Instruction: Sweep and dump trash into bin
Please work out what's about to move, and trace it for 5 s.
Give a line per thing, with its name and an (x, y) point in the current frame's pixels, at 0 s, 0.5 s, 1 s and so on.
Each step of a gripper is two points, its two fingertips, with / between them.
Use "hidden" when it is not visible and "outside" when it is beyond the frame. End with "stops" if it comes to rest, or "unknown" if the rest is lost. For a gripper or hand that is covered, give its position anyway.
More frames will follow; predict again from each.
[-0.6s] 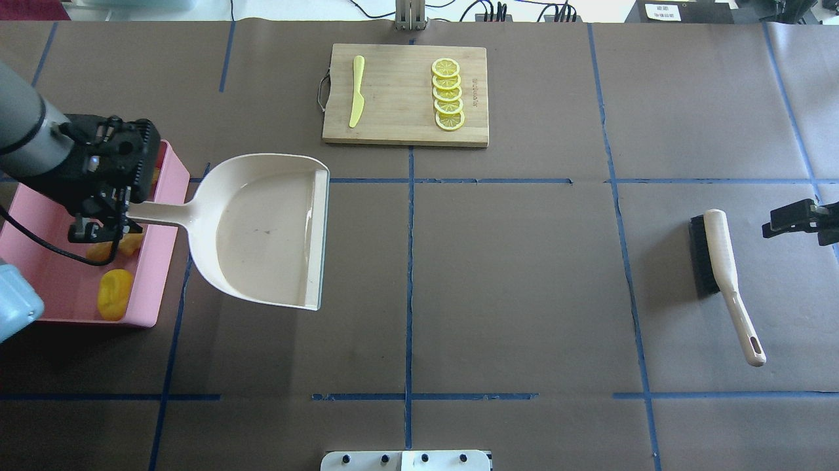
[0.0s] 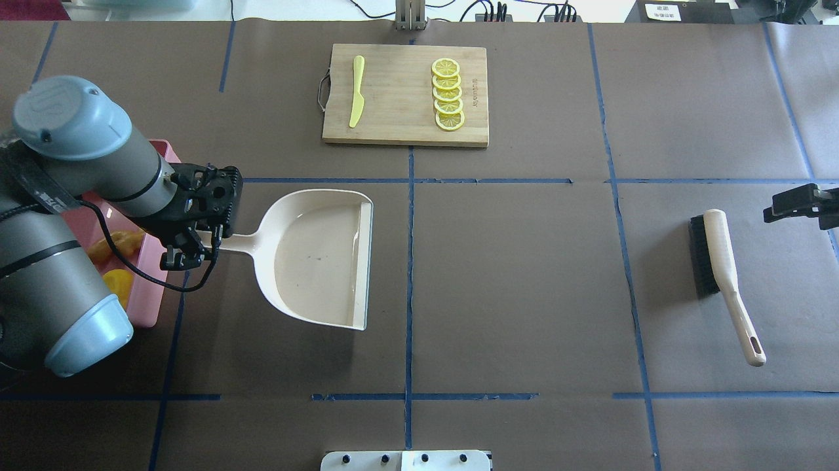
beige dustpan: (305, 256) (318, 265) (329, 274) stops
robot's left gripper: (209, 235)/(205, 254) (233, 257)/(230, 275) (242, 255)/(238, 273) (247, 241)/(238, 282) (241, 228)/(233, 275) (187, 173)/(188, 223) (72, 113)/(101, 157) outside outside outside outside
robot's right gripper: (765, 218)/(816, 224) (764, 216)/(816, 223) (764, 216)/(816, 223) (765, 216)/(816, 223) (765, 216)/(816, 223) (764, 214)/(815, 221) (767, 196)/(818, 203) (768, 183)/(819, 191) (773, 174)/(823, 183) (814, 176)/outside outside

